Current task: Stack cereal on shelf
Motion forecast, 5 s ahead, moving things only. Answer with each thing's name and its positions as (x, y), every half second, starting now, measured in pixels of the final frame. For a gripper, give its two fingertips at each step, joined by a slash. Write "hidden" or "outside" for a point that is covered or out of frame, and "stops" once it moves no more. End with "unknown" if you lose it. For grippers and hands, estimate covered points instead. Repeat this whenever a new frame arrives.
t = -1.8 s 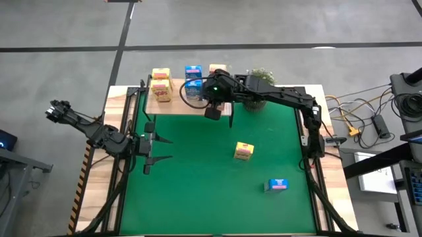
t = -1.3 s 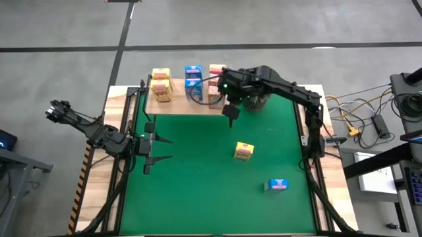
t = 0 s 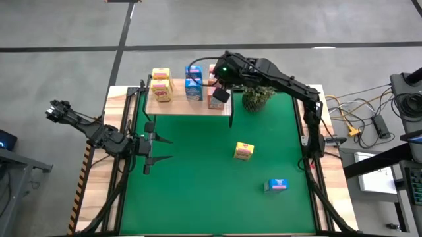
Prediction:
yellow cereal box: (244, 151) (244, 151) (244, 151) (244, 151) (244, 151) (243, 151) (241, 151) (223, 144) (200, 135) (190, 115) (185, 107)
robot's left gripper: (174, 144)/(172, 156) (174, 144)/(172, 156) (174, 144)/(172, 156) (174, 144)/(172, 156) (174, 144)/(173, 156) (175, 145)/(174, 157) (174, 143)/(173, 156) (164, 121)/(167, 133) (152, 110)/(157, 121) (150, 114)/(153, 124) (144, 110)/(147, 120)
robot's right gripper: (220, 78)/(220, 78) (204, 87)/(204, 87) (232, 131)/(232, 131) (239, 145)/(240, 140) (243, 153)/(245, 143) (243, 156)/(245, 145) (241, 153)/(242, 148) (226, 149)/(227, 144) (206, 137)/(207, 131) (193, 117)/(193, 111) (185, 109)/(185, 103)

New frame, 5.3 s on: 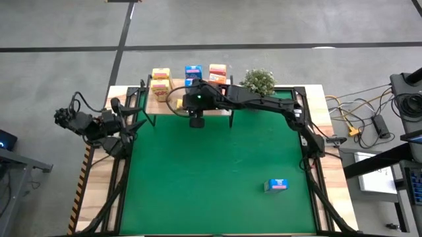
yellow cereal box: (185, 106) (179, 105) (179, 102) (177, 103) (177, 103) (176, 102) (170, 101) stops
robot's left gripper: (143, 109)/(146, 120) (143, 109)/(146, 120) (143, 109)/(146, 119) (143, 109)/(146, 119) (143, 109)/(146, 119) (142, 108)/(145, 119) (142, 108)/(145, 119) (143, 109)/(146, 119) (150, 113)/(153, 124) (159, 115)/(162, 126) (164, 106)/(169, 117)
robot's right gripper: (185, 108)/(185, 102) (184, 107)/(185, 98) (183, 105)/(185, 94) (184, 101)/(185, 91) (187, 102)/(187, 102) (186, 98)/(186, 98) (179, 94)/(179, 94) (185, 98)/(185, 98) (191, 114)/(191, 114) (202, 118)/(202, 118) (212, 120)/(212, 120)

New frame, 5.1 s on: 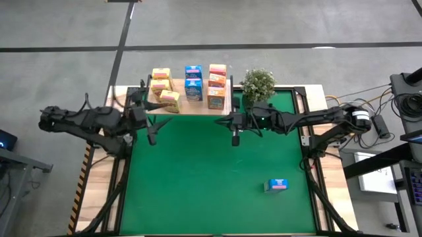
robot's left gripper: (168, 106)/(172, 117) (175, 109)/(174, 120) (179, 96)/(178, 107) (173, 91)/(173, 102) (175, 92)/(174, 103) (174, 93)/(174, 104) stops

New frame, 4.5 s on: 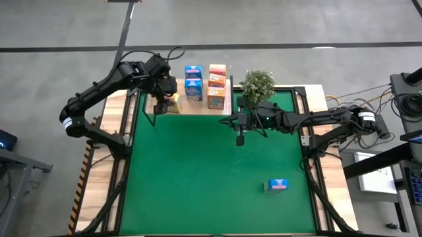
yellow cereal box: (170, 102) (166, 103) (162, 103) stops
robot's left gripper: (174, 93)/(174, 104) (174, 95)/(174, 102) (165, 98)/(165, 104) (163, 97)/(163, 103) stops

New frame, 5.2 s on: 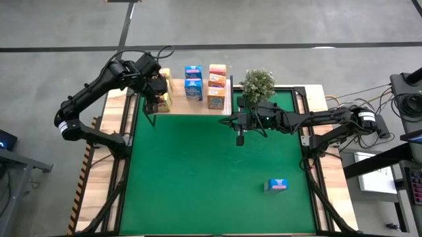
blue cereal box: (276, 186) (276, 186) (276, 186) (276, 186) (276, 186) (276, 186) (276, 186) (276, 186) (276, 186) (265, 182) (234, 162)
robot's left gripper: (163, 95)/(163, 101) (163, 92)/(163, 103) (159, 88)/(161, 98) (174, 107)/(174, 118) (183, 133)/(180, 146) stops
robot's right gripper: (218, 121)/(218, 121) (218, 121)/(218, 121) (218, 121)/(218, 121) (219, 128)/(219, 128) (235, 153)/(235, 153) (270, 175)/(270, 175) (278, 188)/(279, 180) (279, 192)/(280, 179) (279, 192)/(279, 183) (276, 190)/(277, 184) (240, 168)/(240, 162)

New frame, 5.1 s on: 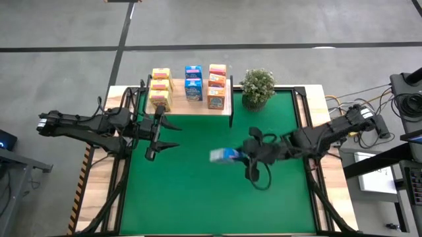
blue cereal box: (225, 155) (210, 137) (194, 119) (197, 107) (196, 105) (197, 104) (199, 104) (199, 105) (197, 104) (193, 102) (191, 101)
robot's left gripper: (182, 131)/(179, 144) (173, 128)/(170, 141) stops
robot's right gripper: (234, 160)/(234, 154) (220, 139)/(220, 133) (201, 121)/(201, 116) (198, 109)/(198, 104) (196, 106)/(197, 101) (195, 106)/(195, 97) (193, 103)/(194, 95) (205, 106)/(206, 101) (208, 109)/(208, 108) (200, 103)/(200, 103) (201, 100)/(201, 100)

